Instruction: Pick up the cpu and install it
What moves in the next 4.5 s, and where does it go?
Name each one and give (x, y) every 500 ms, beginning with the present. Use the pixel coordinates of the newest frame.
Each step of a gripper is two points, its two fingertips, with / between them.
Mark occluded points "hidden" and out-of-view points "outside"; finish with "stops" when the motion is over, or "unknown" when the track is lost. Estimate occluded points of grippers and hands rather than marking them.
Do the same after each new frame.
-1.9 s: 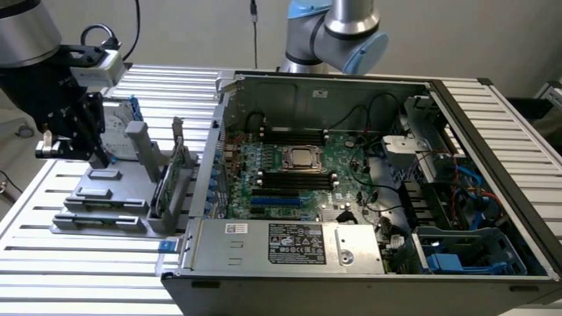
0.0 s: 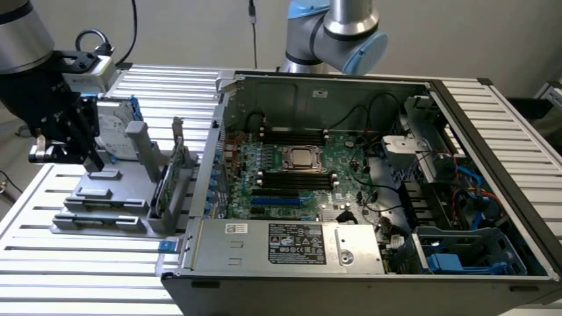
gripper: (99, 171)/(99, 171) (102, 168)/(102, 167) (112, 161)/(112, 161) (124, 155)/(124, 155) (135, 148)/(136, 148) (150, 144)/(150, 144) (165, 142)/(165, 142) (178, 140)/(178, 140) (189, 136)/(189, 135) (192, 133)/(193, 132)

